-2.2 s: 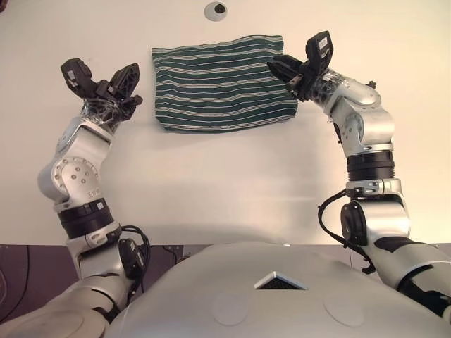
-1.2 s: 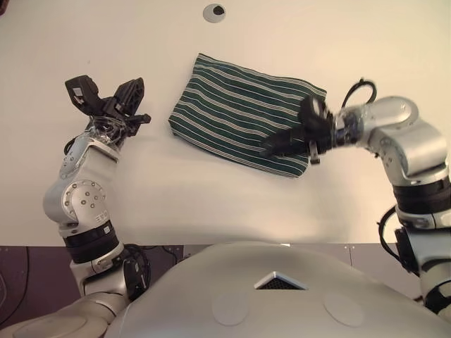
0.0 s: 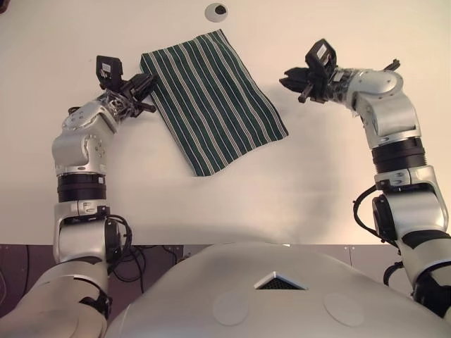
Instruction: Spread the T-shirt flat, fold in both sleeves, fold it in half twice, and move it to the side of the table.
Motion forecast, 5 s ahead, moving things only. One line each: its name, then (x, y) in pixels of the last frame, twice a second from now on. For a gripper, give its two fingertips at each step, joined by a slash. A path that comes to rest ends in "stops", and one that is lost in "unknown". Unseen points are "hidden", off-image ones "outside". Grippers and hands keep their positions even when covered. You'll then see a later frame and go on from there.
green striped T-shirt: (212, 101) (212, 101) (210, 104) (234, 133) (240, 139) (240, 139) (241, 140) (243, 140) (241, 140) stops
left gripper: (155, 75)/(157, 80) (160, 37)/(162, 43) (151, 84)/(152, 89) (153, 103)/(154, 109) (160, 132)/(163, 139) (169, 167)/(172, 174) (183, 181)/(186, 190) (197, 181)/(197, 192) (193, 177)/(194, 186) (189, 174)/(191, 182) (188, 176)/(189, 185)
right gripper: (284, 73)/(279, 80) (278, 86)/(274, 94) (256, 105)/(256, 112) (270, 155)/(272, 165) (289, 169)/(290, 179) (307, 171)/(306, 181) (302, 176)/(303, 185) (285, 184)/(289, 193) (289, 200)/(292, 208) (292, 210)/(294, 219) (291, 198)/(293, 209)

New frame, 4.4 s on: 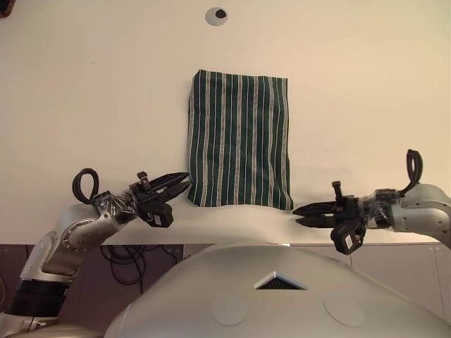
green striped T-shirt: (239, 140) (239, 140) (239, 140) (240, 140) (242, 140) (242, 140) (242, 140) (243, 140) (246, 139) (254, 149) (260, 160)
left gripper: (190, 173)/(192, 182) (189, 176)/(190, 184) (188, 178)/(188, 187) (200, 184)/(199, 192) (205, 182)/(204, 190) (202, 180)/(202, 189) (202, 178)/(202, 187) (206, 179)/(206, 188) (211, 178)/(210, 184) (212, 192)/(212, 195) (214, 196)/(213, 199)
right gripper: (292, 212)/(295, 220) (291, 200)/(293, 211) (289, 188)/(292, 202) (277, 193)/(280, 208) (271, 193)/(276, 208) (297, 164)/(300, 180) (289, 177)/(294, 192) (274, 184)/(282, 198) (275, 177)/(282, 186) (285, 188)/(291, 191) (294, 196)/(299, 199)

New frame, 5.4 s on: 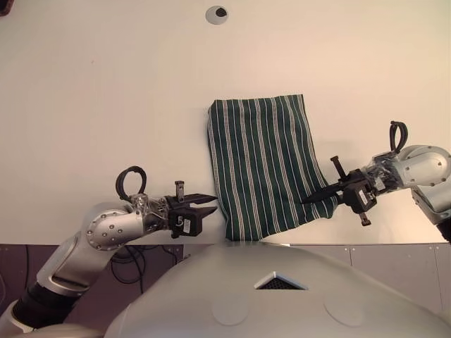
green striped T-shirt: (265, 167) (266, 172) (265, 168) (265, 168) (259, 145) (261, 123) (256, 114) (254, 111) (256, 108) stops
left gripper: (218, 197)/(218, 208) (222, 201)/(218, 214) (229, 202)/(225, 214) (233, 204)/(230, 209) (232, 163)/(230, 168) (223, 89)/(223, 96) (221, 73)/(220, 80) (223, 70)/(221, 78) (223, 65)/(221, 74) (225, 55)/(224, 64) (222, 60)/(221, 67)
right gripper: (301, 201)/(306, 204) (295, 213)/(300, 215) (288, 205)/(294, 208) (290, 204)/(295, 206) (283, 147)/(288, 151) (283, 108)/(285, 115) (279, 109)/(281, 115) (278, 110)/(280, 115) (288, 97)/(289, 103) (279, 67)/(277, 78) (263, 69)/(259, 81)

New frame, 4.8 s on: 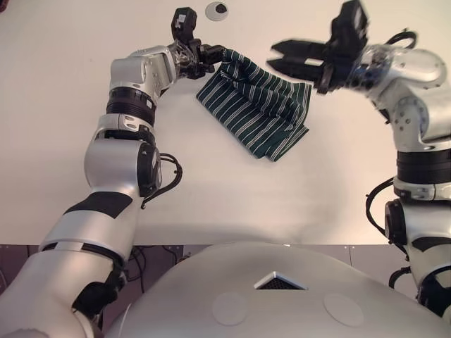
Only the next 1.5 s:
green striped T-shirt: (256, 108) (256, 108) (256, 104) (262, 94)
left gripper: (227, 49)/(225, 56) (216, 76)/(214, 82) (218, 66)/(215, 73) (151, 37)/(154, 49)
right gripper: (271, 47)/(266, 62) (252, 101)/(248, 109) (273, 61)/(266, 70) (249, 104)/(244, 111)

